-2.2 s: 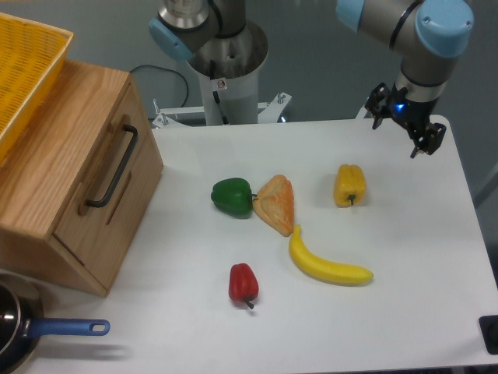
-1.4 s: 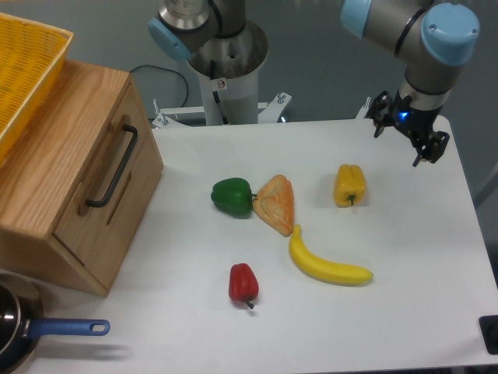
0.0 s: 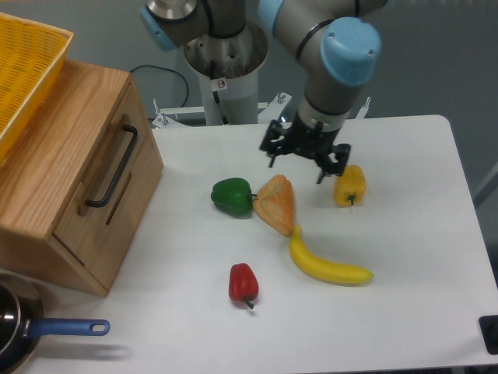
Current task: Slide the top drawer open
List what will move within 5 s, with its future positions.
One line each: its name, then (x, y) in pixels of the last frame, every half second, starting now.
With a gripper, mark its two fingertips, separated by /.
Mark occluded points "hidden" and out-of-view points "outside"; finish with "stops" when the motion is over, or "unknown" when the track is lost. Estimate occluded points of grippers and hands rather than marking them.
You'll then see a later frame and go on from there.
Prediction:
gripper: (317, 178)/(273, 164) (269, 164)/(225, 148) (231, 158)/(185, 143) (203, 160)/(157, 143) (182, 163)/(135, 146) (169, 168)/(123, 150) (161, 174)/(116, 156) (162, 176)/(117, 158) stops

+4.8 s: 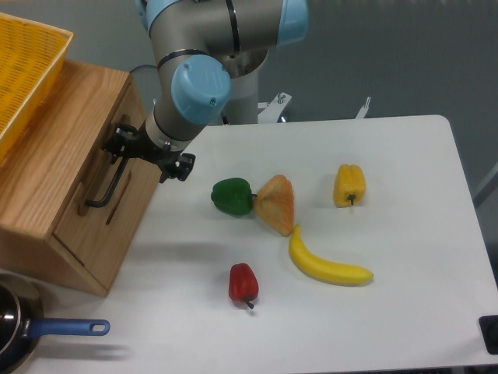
wooden drawer with black handle: (63, 168) (64, 168) (66, 168) (72, 170) (79, 172) (84, 173) (90, 174) (96, 176) (100, 177) (104, 178) (110, 180)
gripper: (160, 178)/(115, 160) (161, 180)/(117, 163) (166, 184)/(121, 167) (174, 183)/(130, 167) (181, 183)/(136, 167) (187, 183)/(141, 168) (188, 184)/(143, 169) (199, 183)/(153, 169) (204, 185)/(158, 171) (206, 185)/(159, 172) (212, 185)/(166, 172)

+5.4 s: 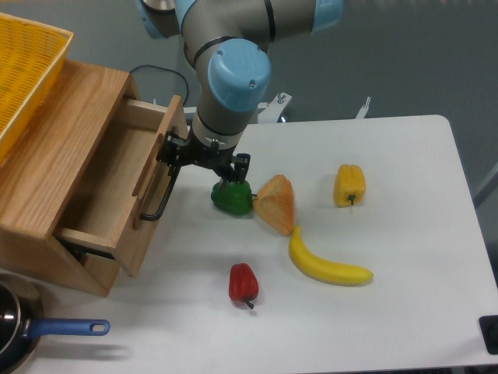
wooden drawer with black handle: (114, 181) (120, 182) (124, 184) (128, 185) (131, 185) (134, 186) (136, 187) (138, 188) (141, 188) stops
gripper: (219, 185)/(172, 172) (227, 183)/(181, 171) (230, 183)/(184, 172) (235, 183)/(188, 173) (237, 184)/(190, 173) (242, 183)/(195, 172) (244, 182)/(197, 171) (246, 182)/(200, 171) (251, 181)/(204, 170) (252, 180)/(205, 169) (251, 176)/(203, 165)

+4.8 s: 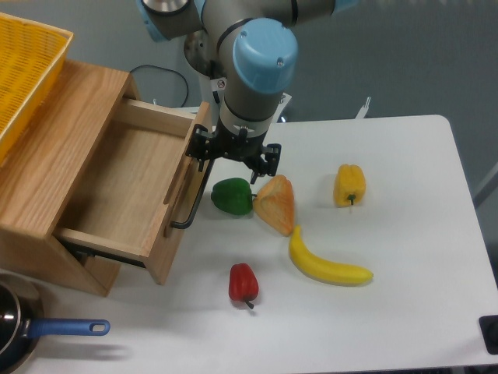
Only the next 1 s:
gripper: (250, 180)/(203, 169) (273, 174)/(223, 164) (335, 168)/(288, 150)

